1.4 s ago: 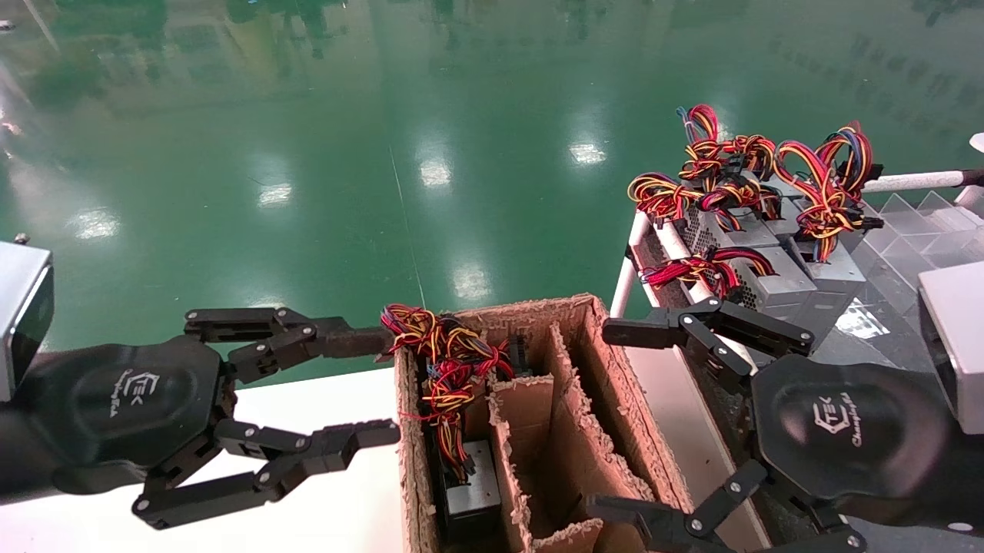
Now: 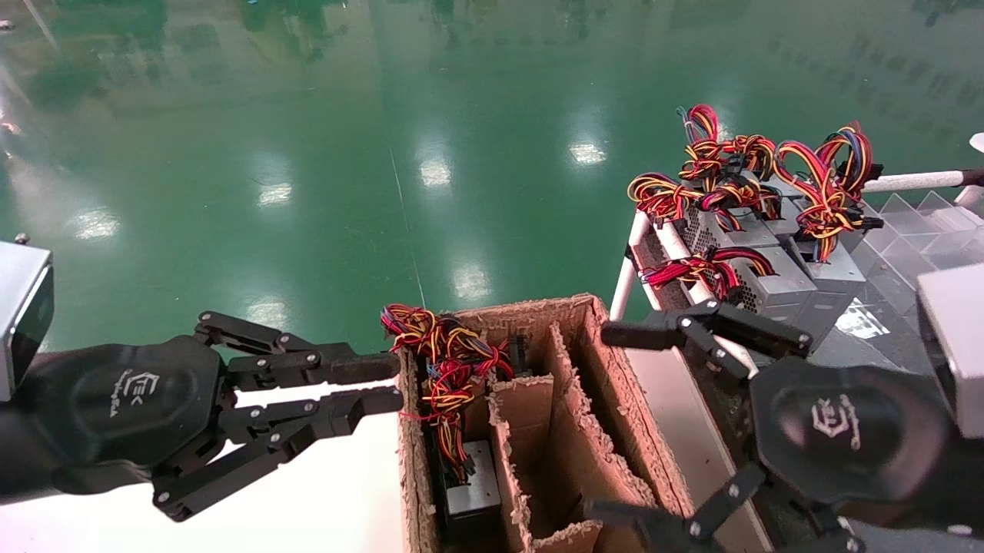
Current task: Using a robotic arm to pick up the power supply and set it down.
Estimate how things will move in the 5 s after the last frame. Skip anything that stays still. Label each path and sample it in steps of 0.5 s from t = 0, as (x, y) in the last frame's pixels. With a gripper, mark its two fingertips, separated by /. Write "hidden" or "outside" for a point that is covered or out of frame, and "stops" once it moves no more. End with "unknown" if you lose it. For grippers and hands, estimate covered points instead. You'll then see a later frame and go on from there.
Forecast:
grey power supply with colored cables: (466, 470) (466, 470) (466, 470) (466, 471) (465, 473) (464, 467) (487, 407) (544, 283) hidden hidden hidden
robot's left gripper: (384, 334)/(384, 321) (380, 358)/(379, 300) (365, 393)/(364, 275) (353, 410)/(354, 264) stops
robot's right gripper: (595, 499)/(601, 369) (546, 440)/(566, 352) (468, 428)/(494, 367) (441, 426)/(468, 373) (434, 420)/(454, 381) (435, 401)/(443, 385) (448, 342)/(451, 337) (554, 155)/(557, 150) outside outside outside

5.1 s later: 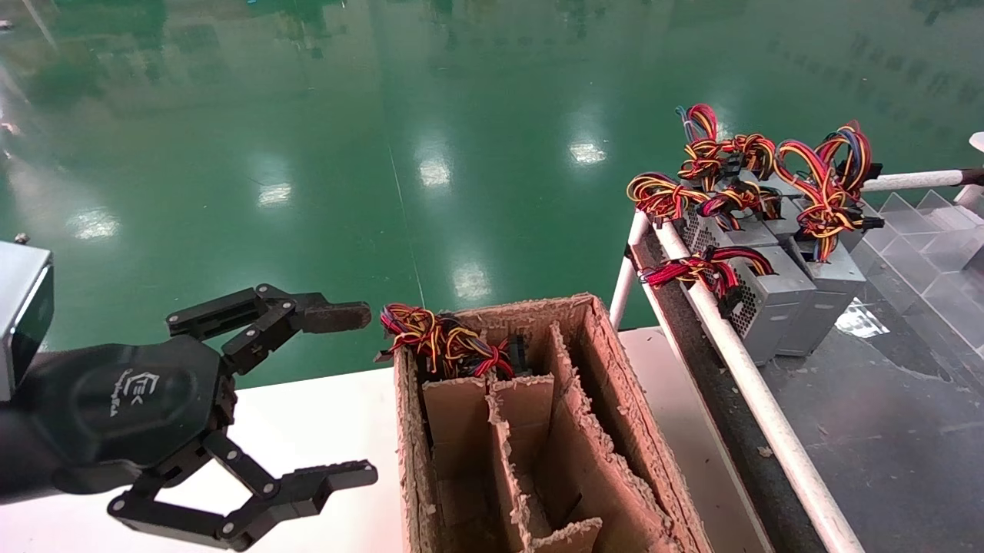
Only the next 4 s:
robot's right gripper: outside outside (923, 161)/(929, 160) (908, 172)/(915, 170) (917, 169)/(941, 163) (925, 154)/(976, 136) (894, 143)/(957, 108) (809, 171)/(861, 124) (738, 223)/(777, 164)

